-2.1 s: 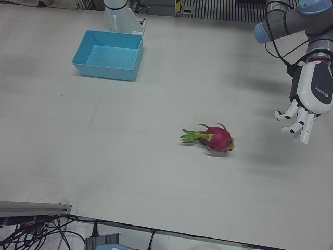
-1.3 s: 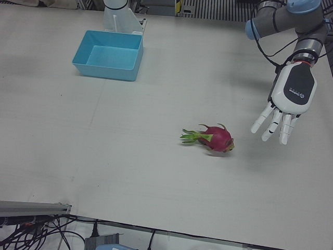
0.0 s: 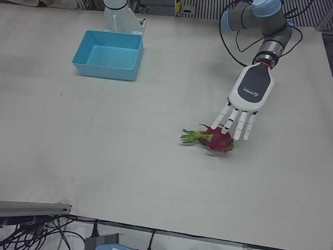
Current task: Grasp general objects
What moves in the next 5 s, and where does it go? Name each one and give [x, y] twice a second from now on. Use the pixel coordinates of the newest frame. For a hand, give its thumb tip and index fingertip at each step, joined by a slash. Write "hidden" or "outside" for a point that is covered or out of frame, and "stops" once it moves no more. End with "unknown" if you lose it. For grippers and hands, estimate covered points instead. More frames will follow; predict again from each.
pink dragon fruit: [212, 139] [212, 139] [212, 139] [212, 139] [212, 139] [212, 139] [212, 139] [211, 139] [211, 139] [210, 140] [202, 134]
five-fingered robot hand: [234, 113]/[213, 128] [223, 119]/[202, 135] [224, 128]/[204, 145] [221, 131]/[202, 149] [217, 133]/[199, 152] [214, 135]/[197, 154] [212, 135]/[195, 156] [210, 135]/[194, 158] [209, 135]/[196, 154] [208, 134]/[198, 149] [199, 128]/[191, 141]

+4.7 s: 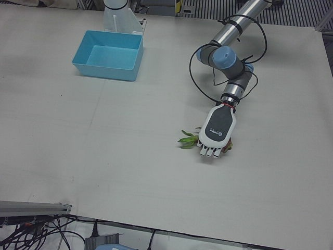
pink dragon fruit: [210, 140] [195, 128] [181, 116] [161, 91] [139, 61] [123, 39] [116, 33] [110, 28] [112, 36] [114, 44] [116, 52]
five-fingered robot hand: [208, 134]/[199, 146] [192, 122]/[184, 136] [177, 111]/[168, 125] [157, 87]/[147, 99] [134, 58]/[124, 68] [118, 37]/[107, 45] [113, 31]/[101, 34] [109, 25]/[96, 26] [127, 37]/[112, 45] [145, 49]/[129, 63] [167, 64]/[149, 84]

